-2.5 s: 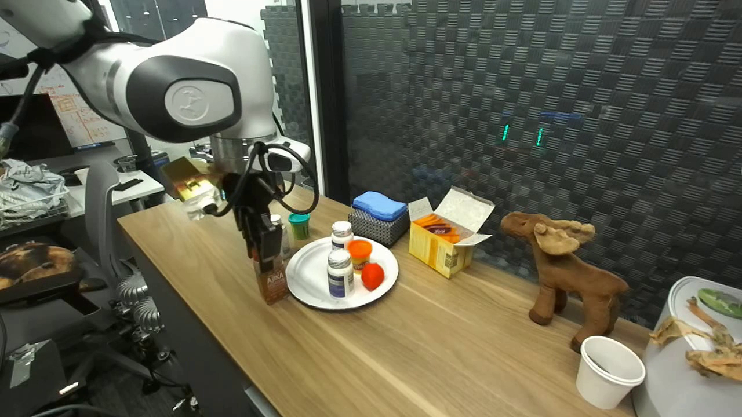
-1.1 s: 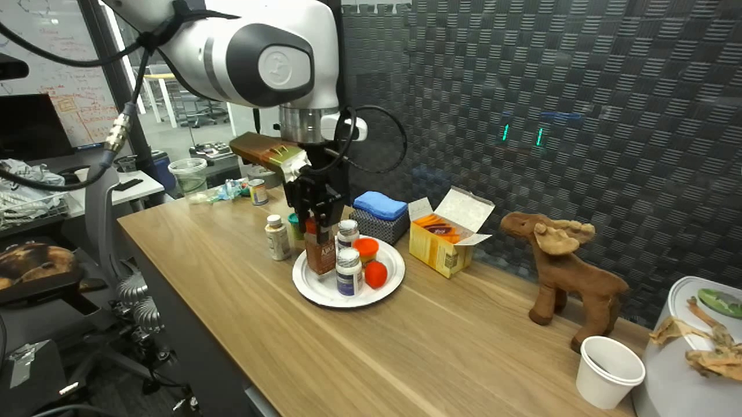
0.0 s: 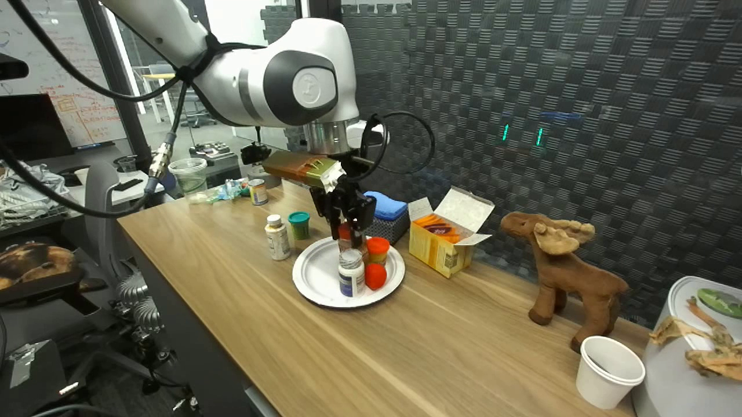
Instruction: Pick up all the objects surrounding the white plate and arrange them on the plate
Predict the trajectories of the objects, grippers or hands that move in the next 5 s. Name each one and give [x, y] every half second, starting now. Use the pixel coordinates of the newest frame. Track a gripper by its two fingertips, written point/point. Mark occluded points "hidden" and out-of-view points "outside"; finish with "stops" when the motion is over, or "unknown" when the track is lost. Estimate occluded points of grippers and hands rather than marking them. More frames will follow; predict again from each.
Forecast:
beige pill bottle with white cap: [277, 237] [277, 237] [277, 237] [277, 237] [277, 237] [277, 237] [278, 237] [278, 237] [285, 235] [295, 231] [310, 235]
gripper: [357, 245]/[339, 239] [358, 247]/[340, 241] [365, 229]/[331, 219] [333, 192]/[300, 186] [298, 207]/[264, 202] [288, 220]/[252, 214] [288, 227]/[254, 222] [280, 229]/[267, 227] [280, 226]/[269, 224] [287, 206]/[276, 204] [309, 224]/[298, 221]

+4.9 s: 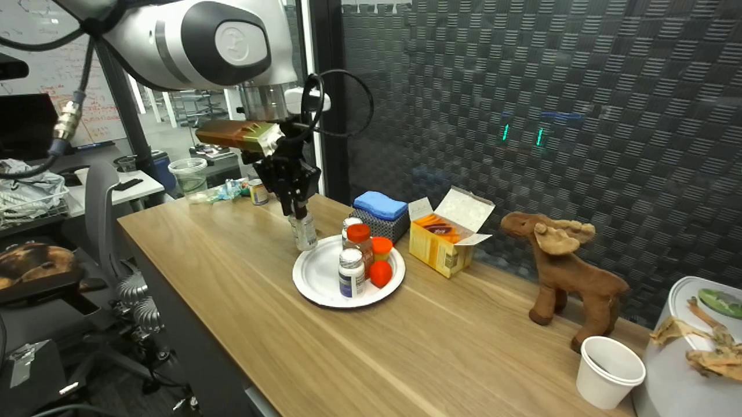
beige pill bottle with white cap: [303, 228] [320, 256] [324, 265] stops
gripper: [302, 217]/[291, 214] [321, 246]/[310, 242] [323, 260]/[311, 253] [335, 220]/[303, 212] [318, 188]/[284, 188] [324, 202]/[290, 200] [317, 208]/[283, 203] [309, 215]/[275, 209] [307, 224]/[273, 218] [304, 228]/[276, 223] [294, 230]/[286, 228]

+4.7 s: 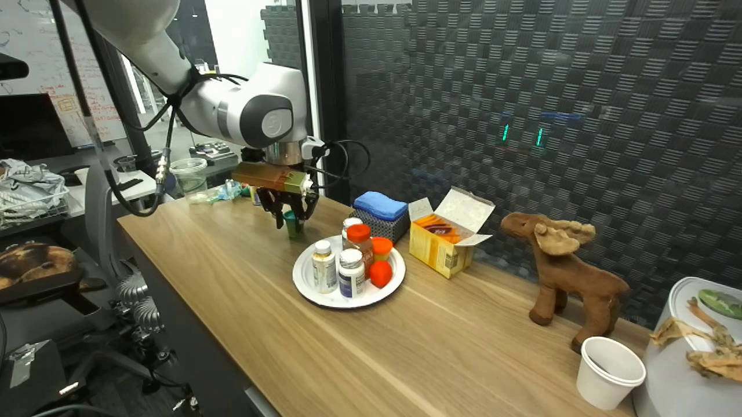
green tub with teal lid: [293, 224] [293, 223] [292, 222] [292, 221] [292, 221] [295, 221] [304, 219] [301, 216] [311, 227] [315, 237] [318, 245]
gripper: [299, 230]/[281, 227] [295, 229]/[286, 227] [306, 226]/[277, 223] [306, 221]/[272, 218] [304, 218]/[273, 217] [303, 220]/[284, 219] [315, 218]/[296, 217] [307, 215]/[289, 213] [320, 229]/[302, 224] [325, 241]/[308, 235] [326, 249]/[309, 242]

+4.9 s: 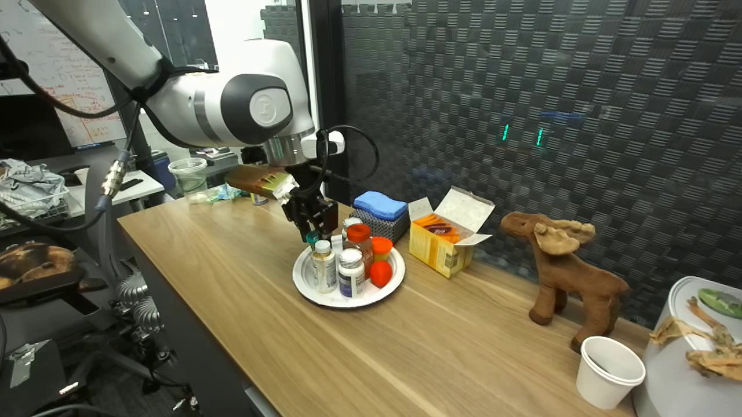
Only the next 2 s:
gripper: [326, 247]/[309, 240] [327, 253]/[309, 246] [332, 253]/[303, 242] [335, 228]/[305, 219] [340, 167]/[311, 162]

